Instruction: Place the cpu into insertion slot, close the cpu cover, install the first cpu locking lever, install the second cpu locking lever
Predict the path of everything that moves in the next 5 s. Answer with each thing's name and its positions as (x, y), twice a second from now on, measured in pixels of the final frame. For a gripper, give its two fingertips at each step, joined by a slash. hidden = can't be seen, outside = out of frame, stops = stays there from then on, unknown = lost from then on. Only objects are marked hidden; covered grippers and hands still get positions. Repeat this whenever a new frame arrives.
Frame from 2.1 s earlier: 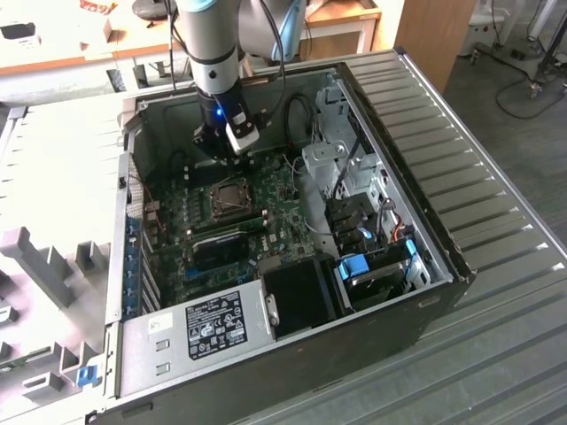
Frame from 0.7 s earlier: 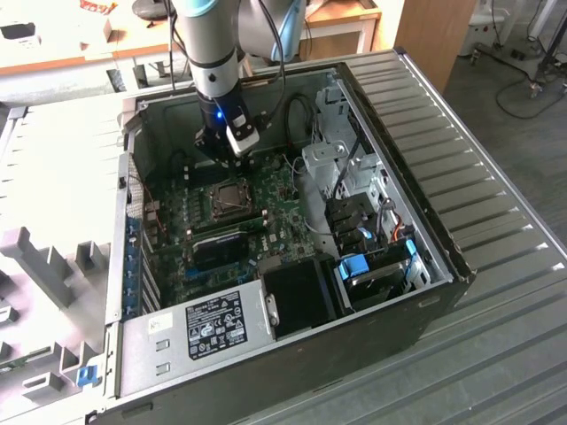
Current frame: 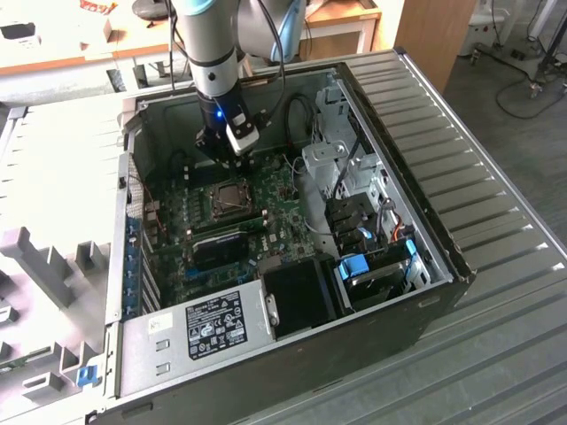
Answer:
black robot gripper: (232, 179)/(236, 180) (233, 181)/(236, 181) (233, 182)/(237, 182) (233, 181)/(237, 182) (233, 179)/(237, 180) (233, 178)/(237, 179) (233, 176)/(236, 177) (232, 172)/(235, 172) (231, 166)/(235, 167) (228, 168)/(232, 168) (227, 168)/(230, 169)

